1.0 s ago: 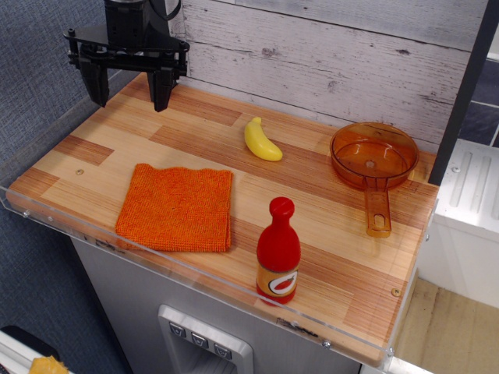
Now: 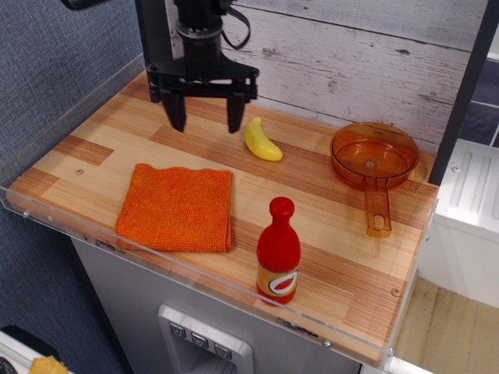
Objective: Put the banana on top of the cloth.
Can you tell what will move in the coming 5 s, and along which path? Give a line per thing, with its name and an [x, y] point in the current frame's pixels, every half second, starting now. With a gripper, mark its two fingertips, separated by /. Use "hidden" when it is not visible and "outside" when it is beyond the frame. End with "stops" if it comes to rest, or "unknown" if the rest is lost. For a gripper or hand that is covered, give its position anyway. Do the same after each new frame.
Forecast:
yellow toy banana: [260, 143] [260, 143] [260, 143] [260, 143] [260, 143] [262, 145] [246, 139] [214, 155] [182, 181] [166, 206] [157, 210]
black robot gripper: [179, 131]/[234, 132] [205, 130]/[257, 127] [218, 135]/[270, 131] [224, 141]/[274, 139] [232, 147]/[281, 146] [242, 152]/[272, 149] [227, 144]/[255, 143] [194, 161]/[224, 159] [162, 188]/[194, 185] [145, 214]/[178, 209] [130, 224]/[184, 212]

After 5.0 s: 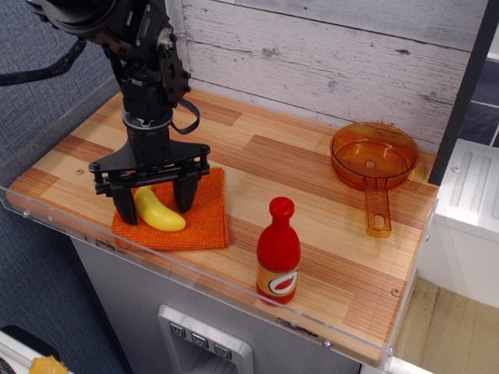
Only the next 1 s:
black robot gripper: [130, 224]/[184, 212] [158, 194]/[221, 192] [197, 169]/[266, 179]

